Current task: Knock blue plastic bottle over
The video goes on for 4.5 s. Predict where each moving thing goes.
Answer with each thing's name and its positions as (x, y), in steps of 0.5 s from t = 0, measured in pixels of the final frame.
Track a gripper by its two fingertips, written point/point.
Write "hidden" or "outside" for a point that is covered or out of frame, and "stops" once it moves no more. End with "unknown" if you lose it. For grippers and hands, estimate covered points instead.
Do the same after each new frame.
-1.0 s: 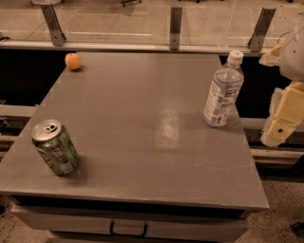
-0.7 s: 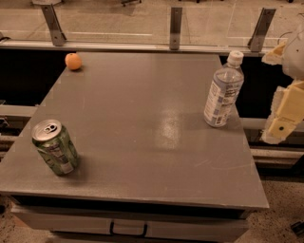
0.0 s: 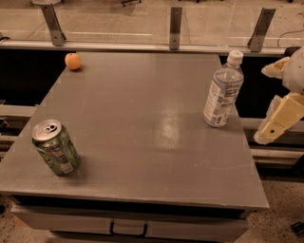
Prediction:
clear plastic bottle with blue label: (224, 92) (224, 92) (224, 92) (194, 103) (164, 115) (143, 129) (141, 148) (141, 149) (145, 154) (143, 153)
robot gripper: (258, 139)/(263, 71) (239, 139)/(245, 80) (225, 136)/(233, 84) (202, 131)/(208, 80) (178, 126)/(184, 76) (160, 123)/(166, 74) (153, 123)/(161, 74) (169, 124)/(177, 74) (192, 119)/(199, 67) (214, 106)/(218, 51)

